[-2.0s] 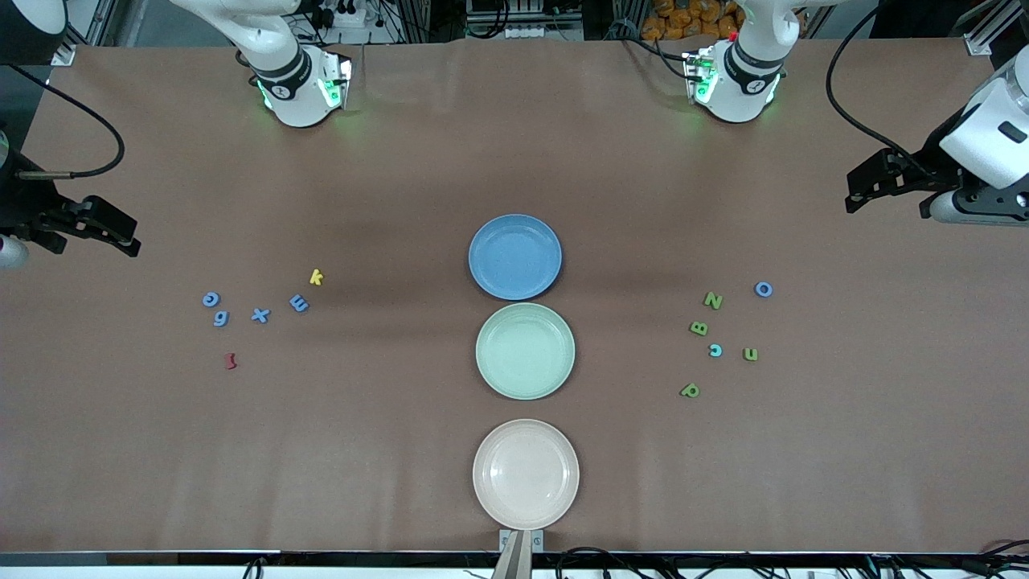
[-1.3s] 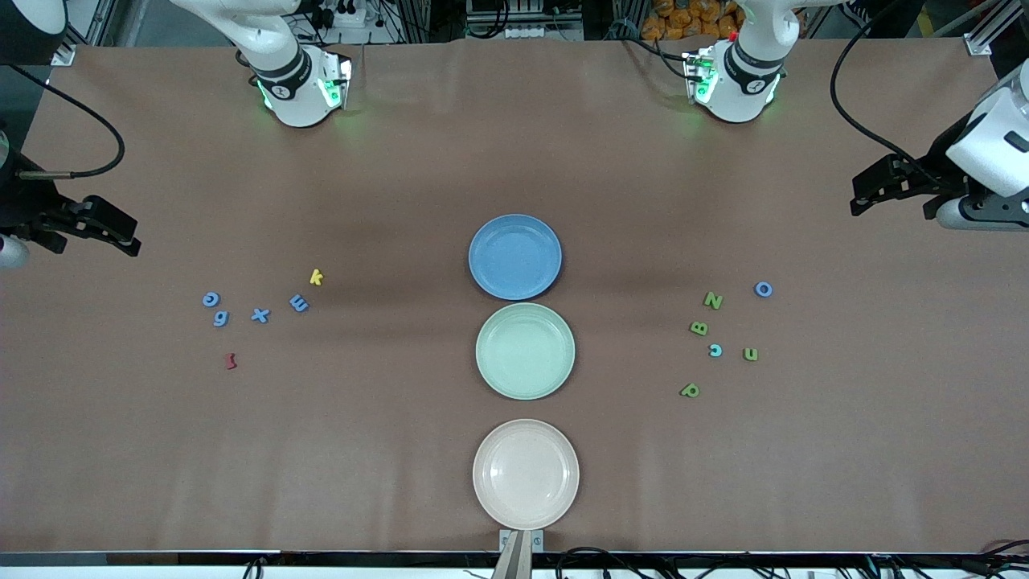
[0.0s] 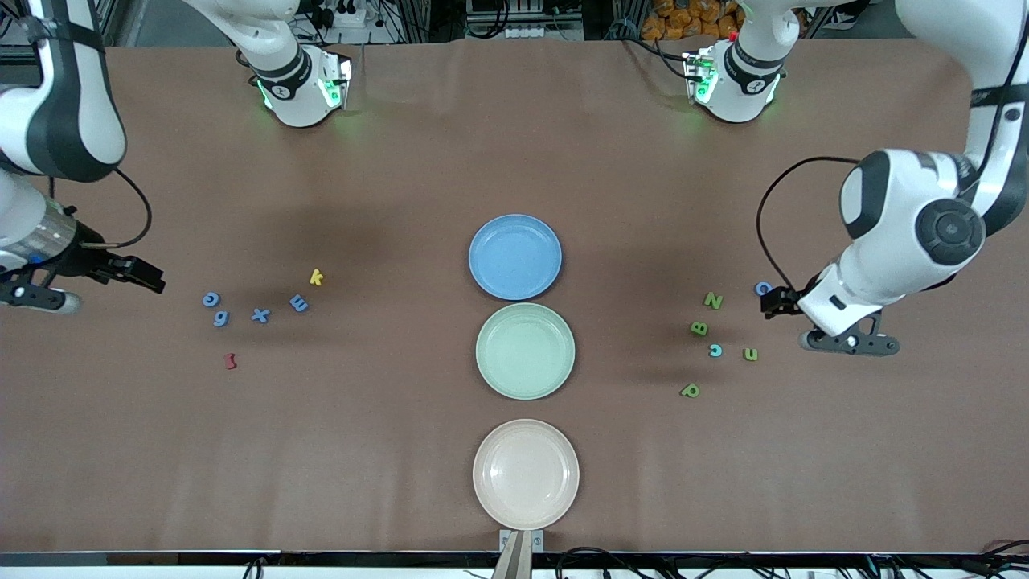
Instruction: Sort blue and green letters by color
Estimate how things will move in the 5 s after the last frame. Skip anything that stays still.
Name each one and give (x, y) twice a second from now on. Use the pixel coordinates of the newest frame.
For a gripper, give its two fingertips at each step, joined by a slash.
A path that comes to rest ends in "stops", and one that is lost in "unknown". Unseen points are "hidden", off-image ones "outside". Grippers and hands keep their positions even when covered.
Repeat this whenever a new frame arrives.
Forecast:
robot's left gripper: (767, 317)/(818, 321) (745, 341)/(790, 344) (736, 349)/(779, 352) (741, 349)/(782, 354) (744, 351)/(776, 355) (744, 354)/(768, 357) (743, 359)/(755, 361) (688, 348)/(700, 352) (612, 334)/(624, 337) (551, 328)/(563, 331) (526, 332)/(547, 336)
robot's right gripper: (112, 279)/(162, 288) (130, 278)/(174, 282) (159, 298)/(199, 301) (176, 300)/(214, 303) (187, 298)/(224, 300) (194, 293)/(230, 295) (198, 294)/(229, 296) (202, 296)/(224, 298) (202, 296)/(218, 298) stops

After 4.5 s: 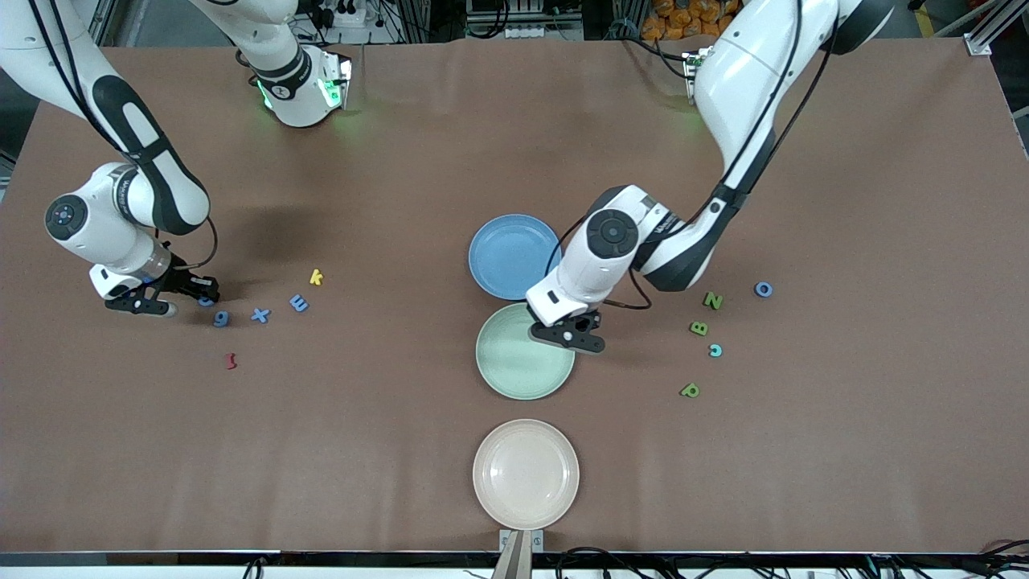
blue letter b: (204, 299) (230, 302) (256, 304) (270, 306) hidden hidden hidden hidden (494, 264) stops
robot's left gripper: (547, 328)/(558, 331) (525, 333)/(549, 338) (582, 350)/(628, 354) (669, 359)/(714, 370) (695, 368)/(735, 391) (683, 370)/(720, 396) (680, 370)/(713, 395) (680, 374)/(710, 397) (680, 382)/(704, 400) (685, 389)/(696, 397) (684, 389)/(695, 397)
robot's right gripper: (201, 296)/(215, 297) (199, 297)/(213, 299) (219, 303)/(233, 306) (318, 292)/(333, 294) (424, 262)/(441, 262) (483, 253)/(500, 252) (486, 238)/(524, 239) (386, 285)/(428, 297) (297, 306)/(335, 327) (270, 295)/(299, 319) (270, 288)/(295, 314)

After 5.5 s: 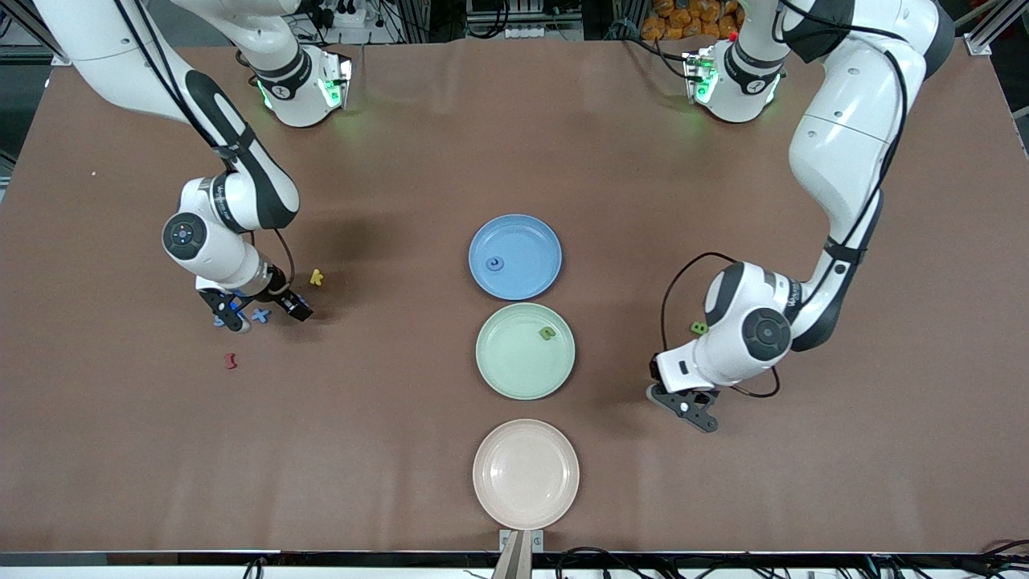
blue letter E: (299, 302) (299, 302) hidden hidden hidden hidden (513, 257) stops
robot's left gripper: (658, 386)/(669, 393) (588, 363)/(600, 368) (535, 334)/(557, 341) (561, 334)/(606, 344) (647, 325)/(695, 333) (679, 314)/(722, 326) (689, 308)/(730, 324) (684, 309)/(724, 327) (680, 313)/(718, 331) (681, 318)/(716, 334) (683, 321)/(713, 335)
robot's right gripper: (285, 291)/(307, 313) (295, 297)/(305, 308) (294, 298)/(307, 307) (356, 285)/(373, 290) (437, 266)/(455, 267) (493, 250)/(511, 252) (473, 247)/(513, 256) (388, 288)/(428, 305) (272, 313)/(308, 335) (235, 317)/(274, 331) (229, 314)/(266, 325)

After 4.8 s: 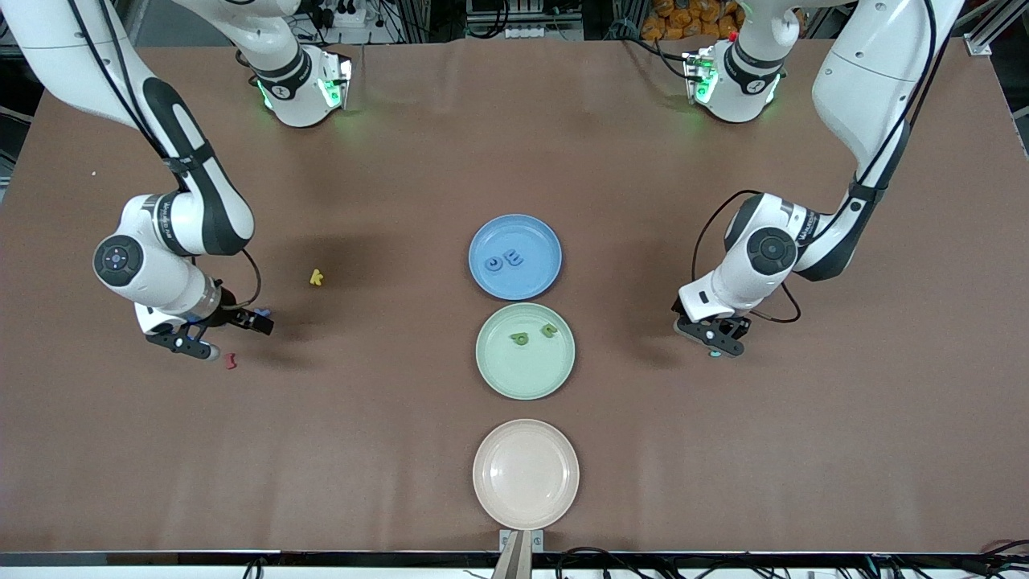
blue letter X: (260, 315) (260, 315) (260, 315) (260, 315) hidden hidden (383, 283) hidden (511, 240) stops
robot's left gripper: (682, 320)/(715, 335) (685, 323)/(710, 334) (690, 329)/(704, 335) (656, 341)/(671, 348) (559, 329)/(574, 335) (523, 332)/(544, 340) (518, 337)/(560, 351) (579, 325)/(624, 336) (655, 323)/(700, 340) (693, 309)/(734, 326) (689, 296)/(729, 314)
robot's right gripper: (230, 318)/(268, 330) (236, 308)/(272, 319) (242, 308)/(274, 318) (253, 313)/(268, 318) (252, 311)/(266, 315) (296, 299)/(310, 304) (377, 279)/(392, 284) (457, 253)/(472, 257) (500, 235)/(517, 241) (448, 251)/(485, 266) (344, 307)/(383, 323)

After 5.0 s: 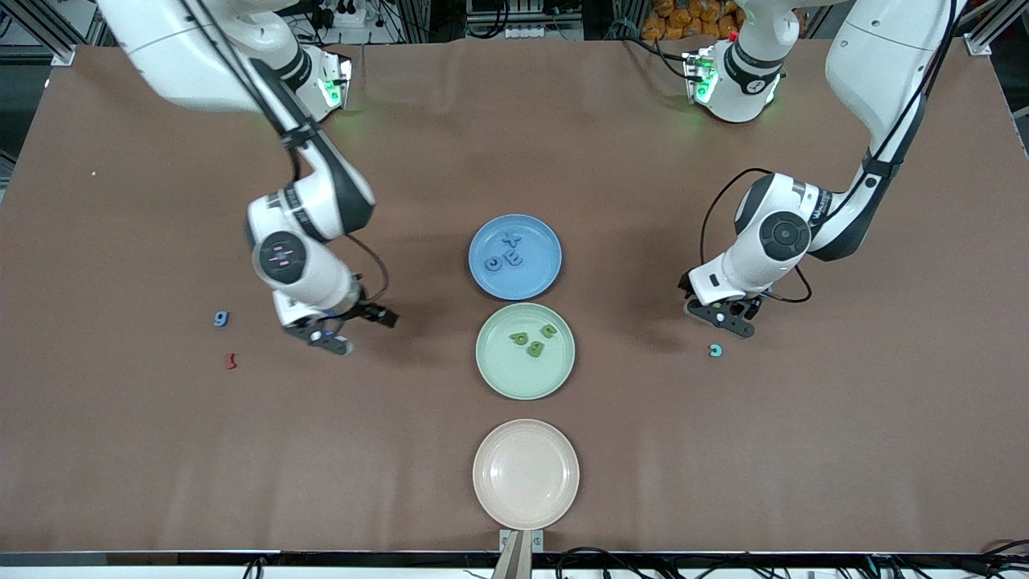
robot's left gripper: (689, 296)/(729, 314) (697, 297)/(734, 312) (698, 293)/(733, 308) (701, 294)/(729, 306) (707, 297)/(720, 303) (701, 317)/(715, 322) (617, 323)/(633, 328) (527, 322)/(542, 325) (516, 336)/(542, 341) (539, 352)/(587, 357) (638, 341)/(696, 337)
robot's right gripper: (344, 307)/(383, 323) (238, 327)/(280, 335) (175, 321)/(219, 323) (187, 315)/(229, 317) (196, 314)/(236, 315) (210, 317)/(238, 318) (217, 318)/(228, 319) (211, 307)/(223, 308) (298, 297)/(310, 300) (381, 280)/(393, 281) (466, 261)/(478, 260)

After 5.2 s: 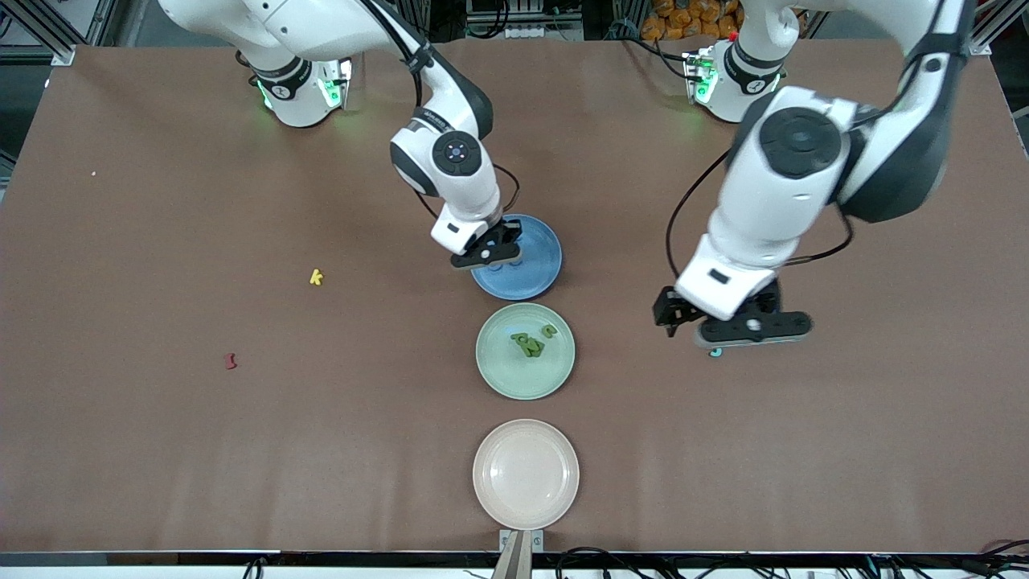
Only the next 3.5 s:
robot's left gripper: (672, 332)/(732, 327) (766, 304)/(830, 295) (830, 250)/(900, 250) (872, 209)/(942, 212) (868, 182)/(937, 185) (851, 178)/(923, 182) (868, 182)/(941, 185) (872, 185)/(945, 187)
robot's right gripper: (488, 251)/(500, 249) (481, 243)/(515, 240) (385, 298)/(428, 300) (243, 341)/(289, 346) (121, 338)/(174, 346) (66, 255)/(130, 266) (16, 220)/(82, 233) (26, 217)/(91, 228)

